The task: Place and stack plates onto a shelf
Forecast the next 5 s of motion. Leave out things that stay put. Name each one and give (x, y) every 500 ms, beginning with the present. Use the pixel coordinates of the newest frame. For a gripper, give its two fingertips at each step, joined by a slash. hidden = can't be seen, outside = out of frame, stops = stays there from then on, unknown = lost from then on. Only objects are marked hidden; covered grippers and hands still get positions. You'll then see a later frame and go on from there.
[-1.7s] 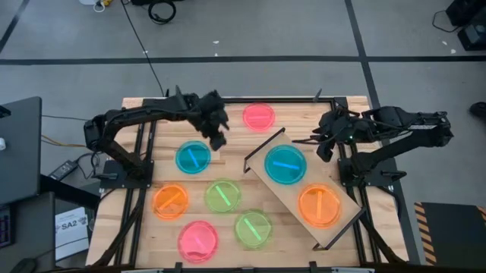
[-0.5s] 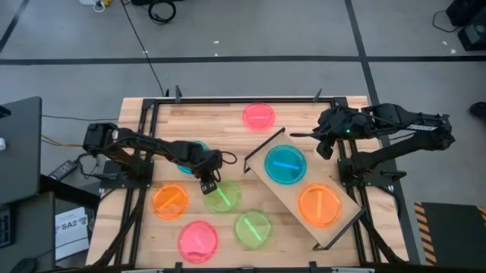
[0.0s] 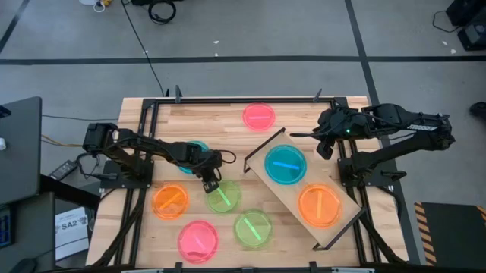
green translucent plate: (223, 196) (223, 196) (223, 197) (224, 197) (227, 197) (236, 191) (259, 175) (279, 162) (285, 160) stops
robot's left gripper: (213, 176)/(215, 180) (215, 179)/(217, 183) (216, 181)/(216, 182) (216, 183)/(217, 183) (219, 178)/(219, 179) (229, 174)/(230, 174) (249, 152)/(249, 152) (267, 142)/(267, 142) (273, 145)/(273, 146) stops
robot's right gripper: (311, 136)/(313, 131) (311, 136)/(313, 131) (312, 136)/(314, 131) (316, 139)/(318, 134) (320, 142)/(322, 138) (318, 147)/(319, 143) stops

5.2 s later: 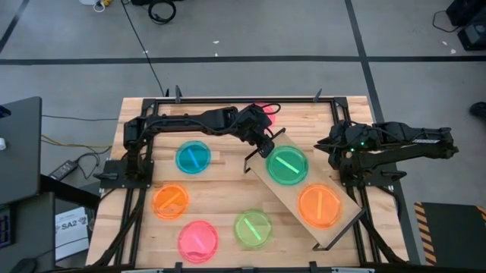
robot's left gripper: (272, 142)/(273, 144) (271, 141)/(274, 145) (270, 141)/(272, 145) (249, 145)/(251, 150) (236, 179)/(236, 185) (220, 202)/(221, 208) (212, 213)/(213, 219) (200, 215)/(201, 221) (192, 215)/(192, 221) (202, 218)/(202, 223) (201, 222)/(202, 227)

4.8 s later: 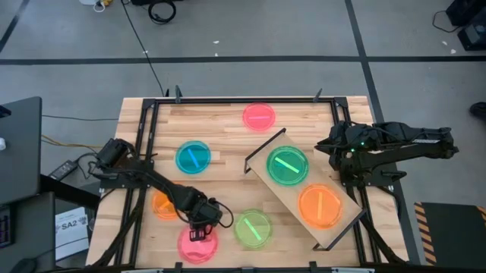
pink translucent plate: (197, 242) (199, 242) (201, 242) (203, 242) (210, 233) (223, 209) (243, 174) (250, 134) (246, 103) (248, 102) (250, 104)
robot's left gripper: (201, 221)/(201, 226) (202, 221)/(202, 227) (202, 223)/(202, 223) (202, 221)/(202, 222) (206, 214)/(206, 214) (215, 188)/(215, 188) (232, 159)/(232, 159) (236, 123)/(236, 123) (227, 98)/(227, 98) stops
robot's right gripper: (316, 149)/(317, 144) (316, 149)/(317, 144) (316, 149)/(317, 144) (316, 149)/(317, 144) (316, 148)/(317, 144) (311, 145)/(312, 140) (302, 137)/(303, 132) (288, 127)/(289, 122) (277, 113)/(279, 109) (267, 109)/(269, 105) (269, 105)/(272, 102)

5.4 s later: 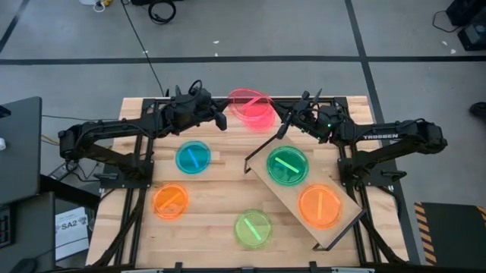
pink translucent plate: (251, 104) (251, 105) (256, 98) (272, 120) (289, 148) (307, 176) (316, 190) (322, 192) (322, 203) stops
robot's left gripper: (230, 100)/(230, 100) (231, 102)/(232, 103) (230, 104)/(234, 109) (229, 106)/(234, 112) (229, 106)/(234, 112) (227, 110)/(232, 115) stops
robot's right gripper: (271, 103)/(271, 102) (271, 102)/(271, 102) (276, 94)/(276, 94) (295, 83)/(295, 83) (304, 120)/(304, 120) (315, 165)/(315, 165) (325, 179)/(325, 179) (332, 173)/(332, 173) (331, 186)/(331, 186) stops

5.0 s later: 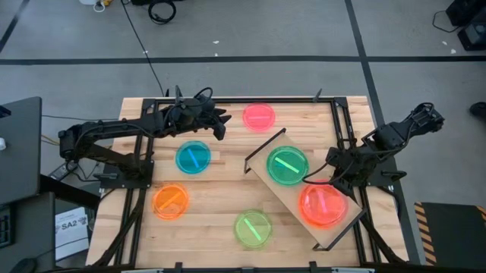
robot's left gripper: (226, 111)/(231, 116) (226, 111)/(231, 116) (226, 111)/(231, 116) (227, 111)/(231, 117) (222, 138)/(225, 144) (208, 160)/(210, 167) (206, 170)/(207, 178) (202, 166)/(204, 173) (195, 165)/(198, 172) (196, 167)/(197, 171) (198, 168)/(198, 169)

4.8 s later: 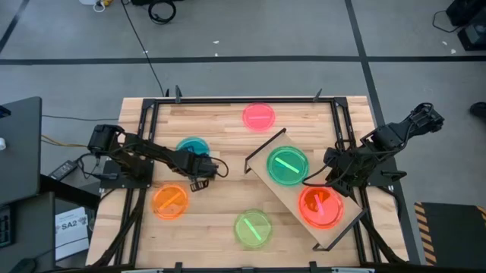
blue translucent plate: (192, 153) (194, 154) (199, 152) (210, 146) (227, 139) (252, 142) (276, 160) (287, 168) stops
robot's left gripper: (197, 168)/(197, 169) (198, 169)/(198, 169) (199, 165)/(199, 165) (207, 160)/(207, 160) (221, 153)/(221, 153) (243, 157)/(243, 157) (260, 173)/(260, 174) (269, 179)/(269, 179) (273, 171)/(273, 171) stops

